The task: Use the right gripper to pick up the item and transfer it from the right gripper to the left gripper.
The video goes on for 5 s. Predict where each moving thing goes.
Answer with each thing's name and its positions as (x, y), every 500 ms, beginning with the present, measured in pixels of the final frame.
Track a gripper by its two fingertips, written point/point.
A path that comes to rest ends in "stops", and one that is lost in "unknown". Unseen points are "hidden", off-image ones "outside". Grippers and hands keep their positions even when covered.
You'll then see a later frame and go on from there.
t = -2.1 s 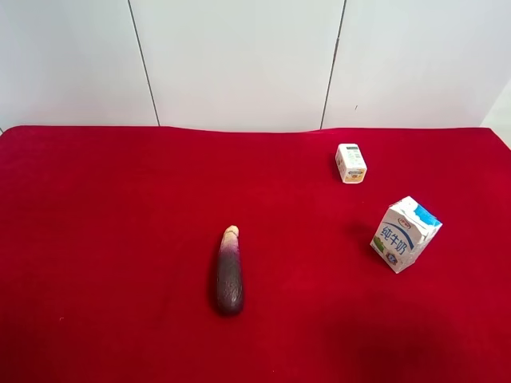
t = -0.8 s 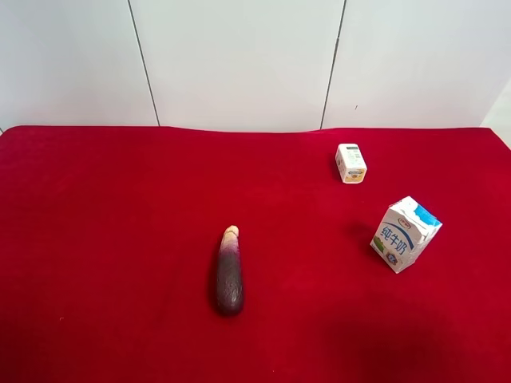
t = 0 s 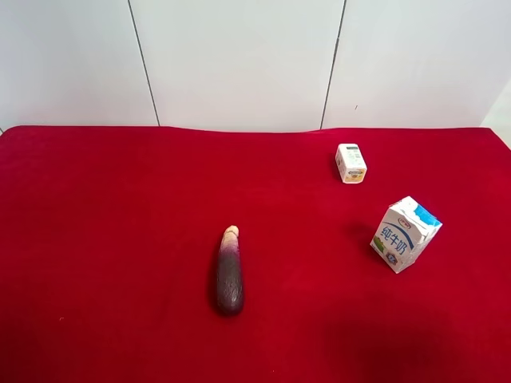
white and blue milk carton: (406, 234) (406, 234) (406, 234) (406, 234) (406, 234) (406, 234) (409, 227) (414, 219) (418, 203) (401, 194) (350, 207)
right gripper: outside outside outside (407, 209)/(470, 180) (388, 231)/(442, 202) (385, 240)/(433, 213) (397, 231)/(432, 209) (410, 218)/(432, 203) (420, 200)/(433, 188) (405, 194)/(417, 179) (357, 206)/(366, 189)

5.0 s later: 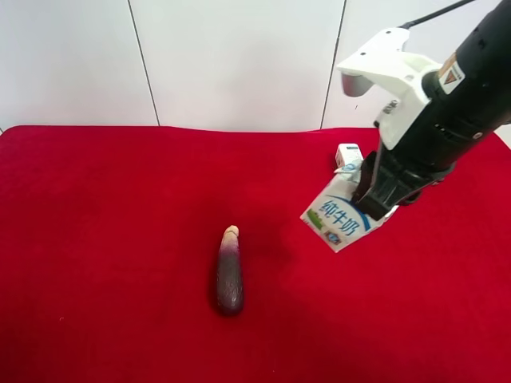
white and blue milk carton: (350, 207) (298, 224) (257, 224) (234, 226) (218, 230) (198, 230) (176, 216) (160, 198) (157, 195) (157, 197) (158, 200)
left gripper: outside outside outside (51, 353)/(38, 275) (99, 298)/(82, 214) (132, 284)/(127, 200) (150, 278)/(143, 191) (153, 270)/(136, 184) (155, 252)/(129, 184) stops
right gripper: (357, 206)/(366, 189) (313, 223)/(321, 203) (270, 221)/(280, 199) (249, 223)/(259, 198) (238, 228)/(248, 198) (220, 230)/(231, 190) (200, 217)/(214, 174) (183, 198)/(200, 157) (179, 194)/(196, 151) (183, 206)/(207, 140) (200, 218)/(232, 128)

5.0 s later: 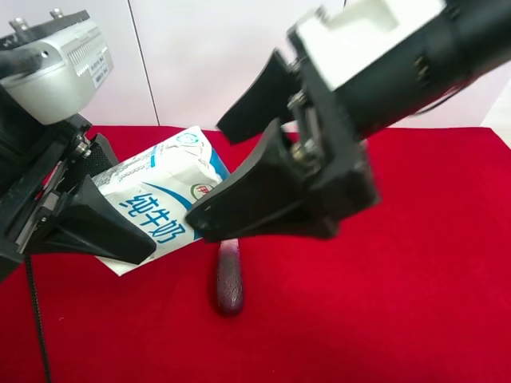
white and blue milk carton: (158, 200) (158, 200) (158, 200) (158, 200) (158, 200) (158, 200) (162, 189) (173, 158) (159, 167) (138, 185) (136, 201)
left gripper: (154, 248)/(128, 186) (154, 248)/(128, 186) (154, 248)/(128, 186) (154, 248)/(128, 186) (154, 248)/(128, 186) (154, 248)/(128, 186) (160, 235)/(135, 179) (175, 197)/(154, 161) (165, 196)/(145, 169) (149, 203)/(129, 183) (147, 211)/(127, 192)
right gripper: (188, 220)/(220, 130) (346, 187)/(369, 103) outside outside outside outside outside outside outside outside outside

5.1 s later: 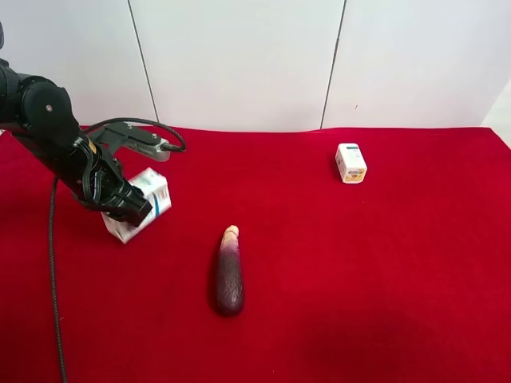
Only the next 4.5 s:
white and blue milk carton: (137, 205) (137, 217) stops
left gripper: (148, 213)/(127, 194) (151, 226)/(110, 193) (105, 207)/(60, 179) outside outside outside outside outside outside outside

